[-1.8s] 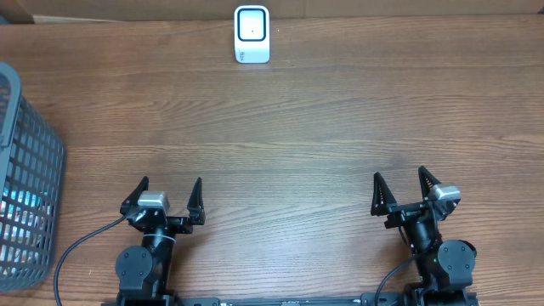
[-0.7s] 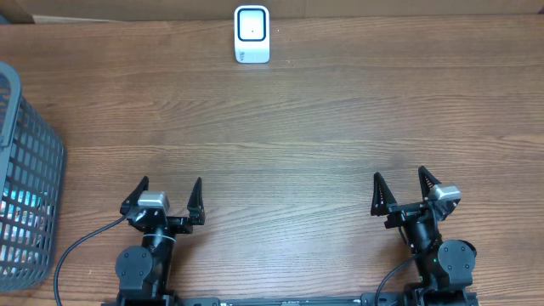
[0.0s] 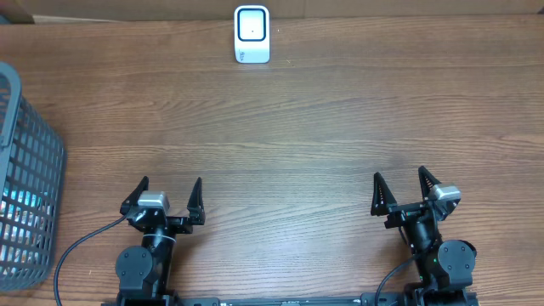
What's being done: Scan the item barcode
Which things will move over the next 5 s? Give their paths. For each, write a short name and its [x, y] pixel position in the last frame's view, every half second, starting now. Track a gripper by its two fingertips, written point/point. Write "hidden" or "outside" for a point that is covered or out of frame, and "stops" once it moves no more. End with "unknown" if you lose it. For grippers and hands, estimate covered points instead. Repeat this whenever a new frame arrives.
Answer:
robot's left gripper: [149, 178]/[194, 180] [150, 175]/[196, 178] [141, 167]/[191, 173] [113, 106]/[172, 108] [146, 80]/[194, 78] outside outside outside outside outside outside

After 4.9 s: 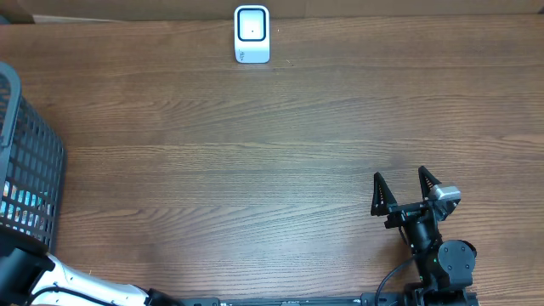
small orange tissue pack: hidden hidden [192, 81] [244, 115] [297, 149] [308, 156] stops
robot's left gripper: outside outside [212, 75]/[212, 75] [297, 132]/[297, 132] [288, 135]/[307, 131] [133, 65]/[178, 38] outside outside outside/[13, 190] [9, 217]/[22, 198] [11, 208]/[11, 208]

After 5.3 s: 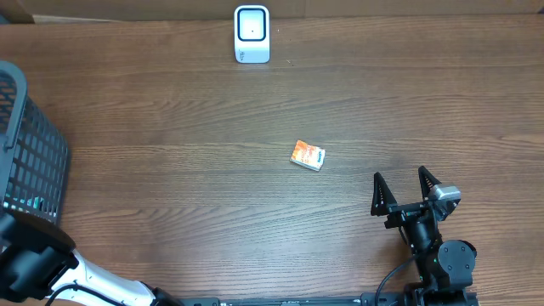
teal wipes packet: [20, 206] [20, 206] [20, 206] hidden [27, 204] [19, 194] [15, 165] [92, 159] [176, 154] [259, 149] [271, 152]
robot's left gripper: outside outside [15, 204]/[25, 183] [14, 213]/[26, 185] [16, 208]/[16, 207] [7, 193]/[7, 193] [16, 157]/[16, 156] outside [176, 81]/[177, 81] [266, 146]/[267, 146] [247, 119]/[280, 119]

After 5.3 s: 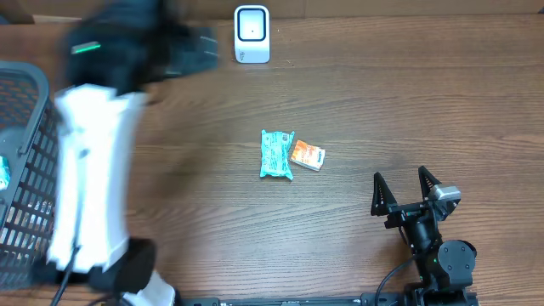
beige snack pouch: [26, 228] [26, 228] [26, 228] [26, 228] [28, 228] [28, 226] [27, 224] hidden [202, 96] [226, 136] [235, 139]
robot's left gripper: [143, 65]/[194, 48] outside outside outside/[16, 212] [3, 256]/[24, 214] [13, 231]/[14, 229] outside outside [208, 99]/[208, 99] [229, 136]/[229, 135] [215, 145]/[246, 135]

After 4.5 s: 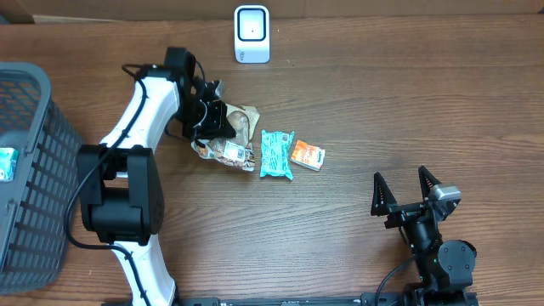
robot's left gripper: [229, 136]/[229, 135] [215, 145]/[246, 135] [138, 64]/[188, 55] outside outside outside/[1, 158] outside/[15, 165] outside/[15, 164] [7, 171]/[7, 171] outside outside

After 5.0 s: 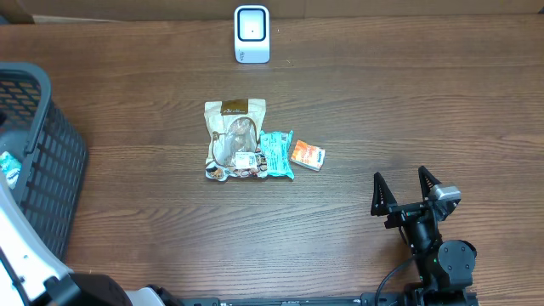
small orange tissue pack: [308, 156] [308, 156] [308, 156] [308, 156] [308, 156] [308, 156] [308, 156] [308, 156] [308, 156] [310, 157] [320, 162]
teal wipes packet: [276, 155] [276, 155] [276, 155] [276, 155] [276, 155] [276, 155] [276, 155] [276, 155] [276, 155] [279, 155] [292, 158]
beige snack pouch: [235, 139] [235, 139] [235, 139] [235, 139] [235, 139] [235, 139] [235, 139] [235, 139] [236, 139] [242, 136] [260, 133]
small teal tissue pack: [8, 169] [8, 169] [8, 169] hidden hidden hidden hidden [112, 81] [203, 141] [217, 148] [239, 146]
robot's left gripper: outside outside [0, 198]/[16, 177] [7, 182]/[10, 178] [12, 181]/[12, 181] outside outside [137, 102]/[137, 102] [201, 154]/[201, 154] [215, 159]/[216, 159] [231, 160]/[231, 160]

